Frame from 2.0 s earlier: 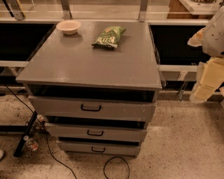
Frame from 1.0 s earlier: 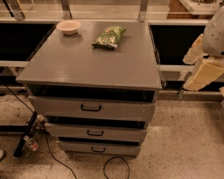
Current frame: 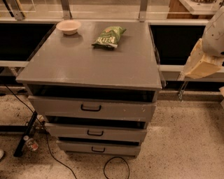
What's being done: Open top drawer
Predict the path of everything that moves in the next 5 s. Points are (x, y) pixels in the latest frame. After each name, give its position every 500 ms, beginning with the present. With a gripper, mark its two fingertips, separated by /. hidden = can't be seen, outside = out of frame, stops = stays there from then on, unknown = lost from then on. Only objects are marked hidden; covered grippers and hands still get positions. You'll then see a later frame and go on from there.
robot gripper: (183, 72)/(183, 74) (181, 75)/(182, 78) (181, 78)/(182, 81) (180, 83)/(181, 86) (174, 88)/(175, 91) (169, 91)/(169, 94) (166, 94)/(166, 97) (162, 99)/(162, 102) (161, 101)/(161, 104) (156, 107)/(157, 109) (149, 111)/(150, 114)

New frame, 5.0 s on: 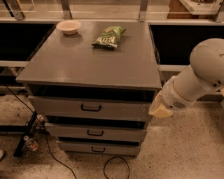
robot gripper: (149, 111)/(150, 114) (145, 112)/(146, 114) (139, 112)/(140, 114) (134, 112)/(135, 114) (134, 111)/(134, 113) (132, 109)/(132, 111) (130, 107)/(131, 109) (130, 107)/(131, 109) (130, 107)/(131, 109) (132, 103)/(128, 113) (137, 95)/(122, 126)

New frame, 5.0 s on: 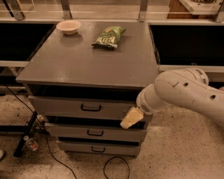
robot gripper: (137, 95)/(122, 126) (136, 95)/(121, 125) (135, 95)/(120, 126) (134, 97)/(120, 129) (133, 98)/(120, 130) (130, 99)/(117, 132) (128, 98)/(115, 130) (126, 97)/(113, 130) (123, 97)/(110, 129) (123, 98)/(110, 130) (123, 98)/(111, 131)

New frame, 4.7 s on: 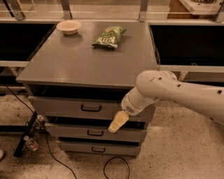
gray drawer with black handle: (92, 105) (92, 105) (91, 105) (91, 106) (91, 107) (91, 108) (91, 109) stops
robot gripper: (123, 98)/(111, 131) (124, 98)/(111, 131) (124, 99)/(111, 131) (124, 99)/(110, 132) (125, 101)/(112, 135) (126, 103)/(114, 139) (127, 105)/(117, 142) (128, 105)/(120, 143) (127, 105)/(118, 141) stops

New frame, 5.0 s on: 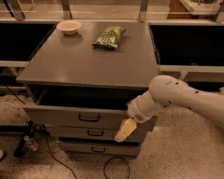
gray drawer with black handle: (90, 110) (90, 110) (90, 112) (89, 114) (89, 115) (89, 115) (89, 115) (89, 115) (89, 115) (89, 116) (89, 117)
robot gripper: (126, 104)/(117, 140) (127, 106)/(120, 145) (127, 110)/(124, 150) (128, 114)/(129, 155) (128, 116)/(134, 159) (129, 117)/(140, 161) (128, 116)/(138, 159) (128, 114)/(135, 157) (127, 116)/(134, 159) (126, 118)/(134, 164) (127, 121)/(138, 168)

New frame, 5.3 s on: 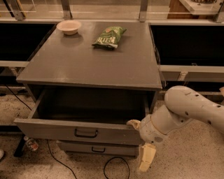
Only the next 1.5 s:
gray drawer with black handle: (88, 118) (87, 121) (87, 123) (86, 124)
robot gripper: (127, 123)/(141, 171) (132, 130)/(155, 178) (134, 134)/(162, 178) (135, 135)/(166, 178)

